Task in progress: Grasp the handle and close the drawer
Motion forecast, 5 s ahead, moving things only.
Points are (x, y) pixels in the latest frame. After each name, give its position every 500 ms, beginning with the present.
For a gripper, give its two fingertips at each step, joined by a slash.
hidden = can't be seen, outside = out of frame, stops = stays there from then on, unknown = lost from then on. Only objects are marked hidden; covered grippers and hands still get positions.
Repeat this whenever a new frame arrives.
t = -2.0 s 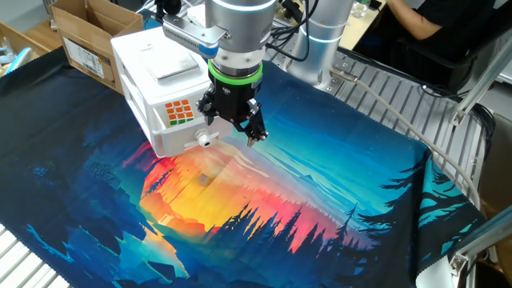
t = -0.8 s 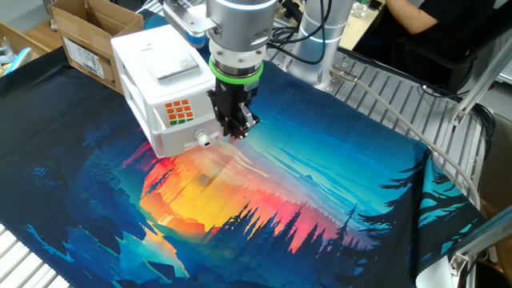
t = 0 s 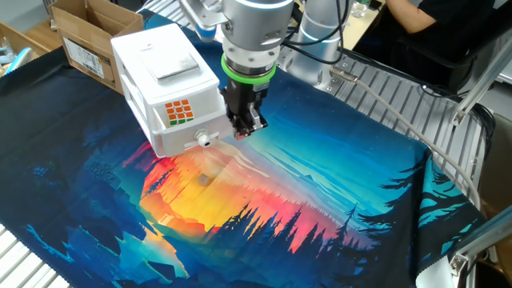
gripper: (240, 136)/(240, 136) (240, 136)/(240, 136) (240, 136)/(240, 136) (239, 136)/(239, 136) (236, 138)/(236, 138) (234, 139)/(234, 139) (234, 142)/(234, 142) (234, 144)/(234, 144) stops

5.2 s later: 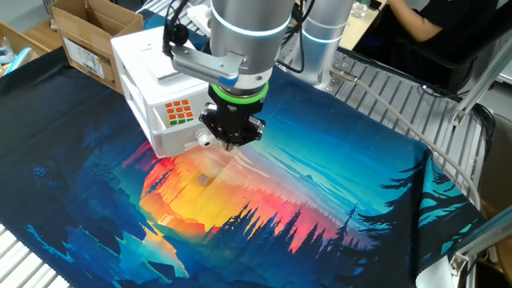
gripper: (229, 147)/(229, 147) (223, 150)/(223, 150) (219, 150)/(219, 150) (219, 151)/(219, 151) (219, 151)/(219, 151) (218, 151)/(218, 151) (218, 150)/(218, 150) (217, 150)/(217, 150) (216, 149)/(216, 149) (217, 148)/(217, 148) (212, 145)/(212, 145)

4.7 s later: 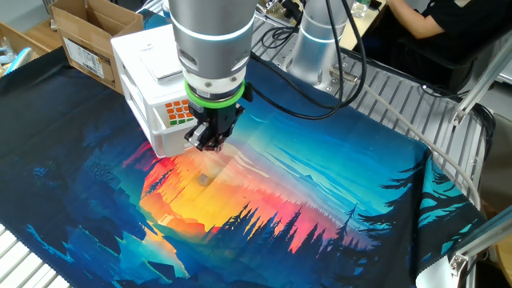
gripper: (216, 148)/(216, 148) (211, 142)/(211, 142) (207, 136)/(207, 136) (207, 136)/(207, 136) (207, 136)/(207, 136) (207, 136)/(207, 136) (206, 137)/(206, 137) (208, 135)/(208, 135) stops

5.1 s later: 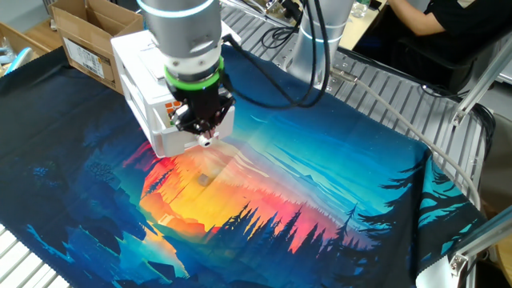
gripper: (209, 134)/(209, 134) (206, 136)/(206, 136) (206, 136)/(206, 136) (202, 136)/(212, 133) (197, 139)/(216, 136) (197, 140)/(216, 136) (195, 143)/(214, 139) (196, 144)/(214, 141) (194, 146)/(212, 142) (198, 145)/(209, 143) (199, 145)/(209, 142)

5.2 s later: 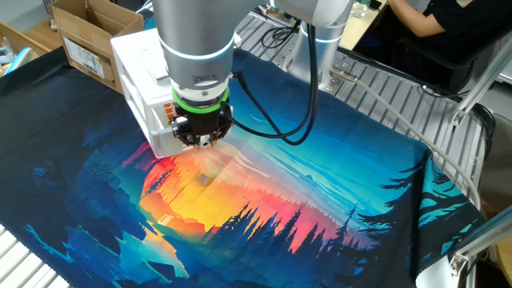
white drawer with white knob: (182, 112) (182, 110) (179, 106) (173, 95) (171, 85) stops
gripper: (199, 144)/(209, 142) (200, 142)/(210, 140) (196, 134)/(206, 131) (189, 134)/(199, 131) (188, 118)/(198, 115) (183, 123)/(193, 119) (184, 118)/(194, 114) (184, 117)/(194, 114) (185, 118)/(194, 114) (185, 118)/(195, 114) (180, 122)/(201, 114)

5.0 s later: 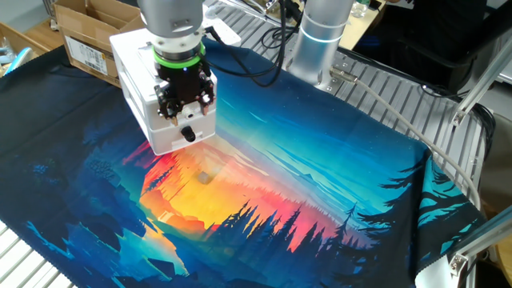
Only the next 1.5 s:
gripper: (180, 122)/(200, 114) (177, 124)/(216, 110) (194, 130)/(229, 111) (211, 123)/(226, 107)

